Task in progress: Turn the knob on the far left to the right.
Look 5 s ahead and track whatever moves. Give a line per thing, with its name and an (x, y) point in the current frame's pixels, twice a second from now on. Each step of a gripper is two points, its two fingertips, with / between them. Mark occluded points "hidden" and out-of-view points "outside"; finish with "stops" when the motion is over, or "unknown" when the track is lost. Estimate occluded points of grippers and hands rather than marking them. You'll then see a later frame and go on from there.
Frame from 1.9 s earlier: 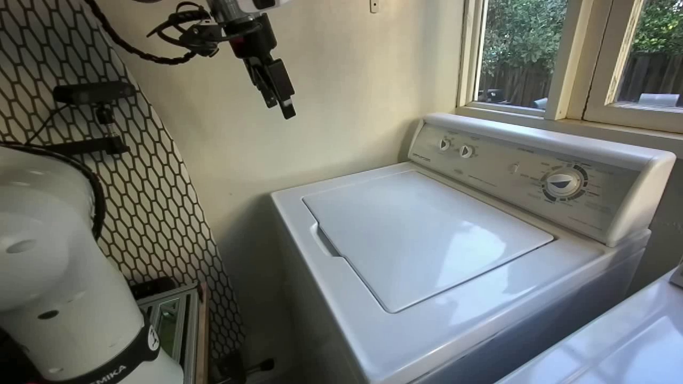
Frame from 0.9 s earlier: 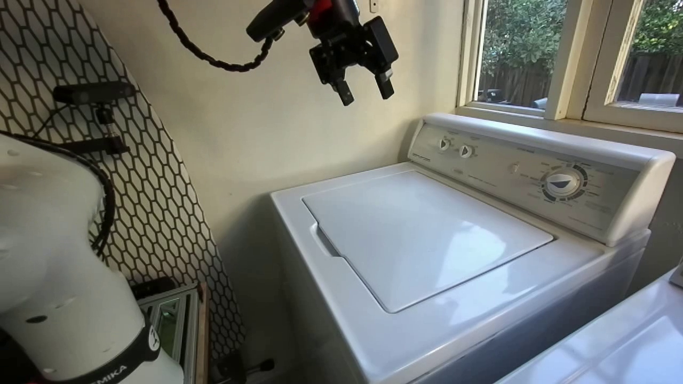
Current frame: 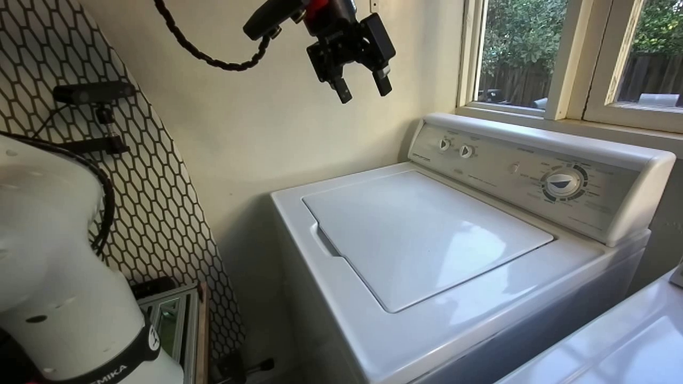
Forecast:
gripper: (387, 94)/(350, 102) (381, 92)/(346, 100) (387, 103)/(355, 110) (411, 119)/(382, 122) (422, 121)/(394, 121) (417, 126)/(390, 127) (426, 132)/(401, 136) (441, 132)/(416, 137) (442, 136)/(425, 139) (447, 138)/(430, 141) (442, 142)/(437, 143)

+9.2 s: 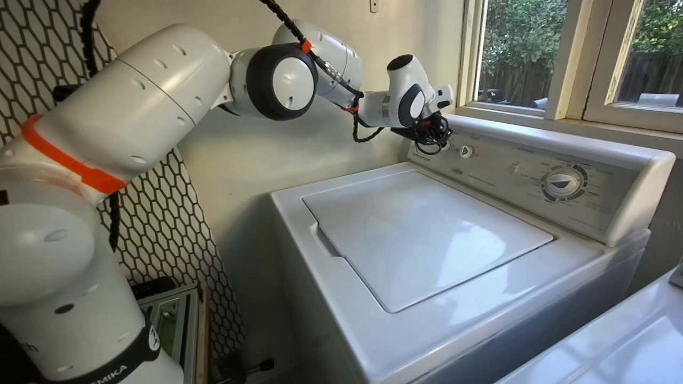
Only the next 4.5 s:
gripper: (445, 145)/(441, 144) (444, 145)/(441, 143) (443, 146)/(441, 143) (442, 146)/(441, 143) (441, 146)/(441, 143) (440, 146)/(441, 142) (440, 145)/(441, 142) (433, 143)/(436, 128) (399, 125)/(397, 101) (414, 121)/(406, 99)

